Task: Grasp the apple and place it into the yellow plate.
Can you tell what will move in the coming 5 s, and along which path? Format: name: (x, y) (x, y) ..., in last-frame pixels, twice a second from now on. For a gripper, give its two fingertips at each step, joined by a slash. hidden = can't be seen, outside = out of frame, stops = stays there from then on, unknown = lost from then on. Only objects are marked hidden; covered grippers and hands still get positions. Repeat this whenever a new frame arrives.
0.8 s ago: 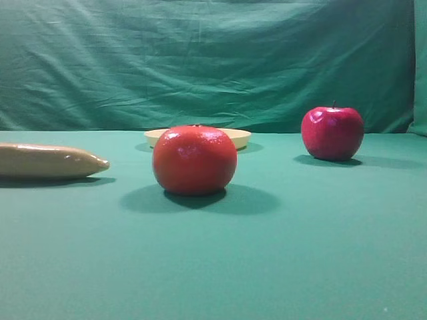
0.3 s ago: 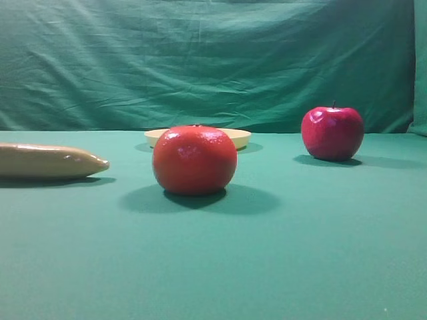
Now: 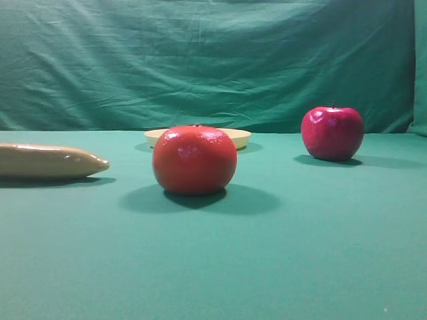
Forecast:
red apple: (332, 133) (332, 133) (332, 133) (332, 133) (332, 133) (332, 133) (332, 133) (332, 133) (330, 133) (324, 132) (261, 115)
black robot gripper: outside outside outside outside outside outside outside (326, 69)/(392, 69) (315, 101)/(377, 96) (300, 139)/(356, 127) (239, 123)/(289, 113)

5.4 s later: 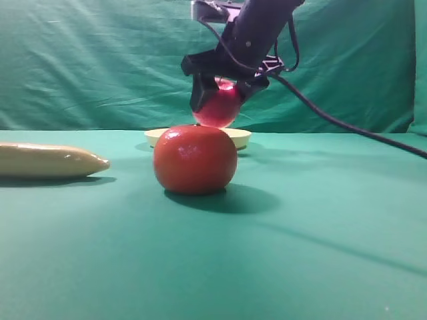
red apple: (216, 103) (206, 120) (203, 124) stops
black robot gripper: (195, 111)/(240, 103) (185, 122)/(234, 115) outside outside outside outside outside outside outside outside outside

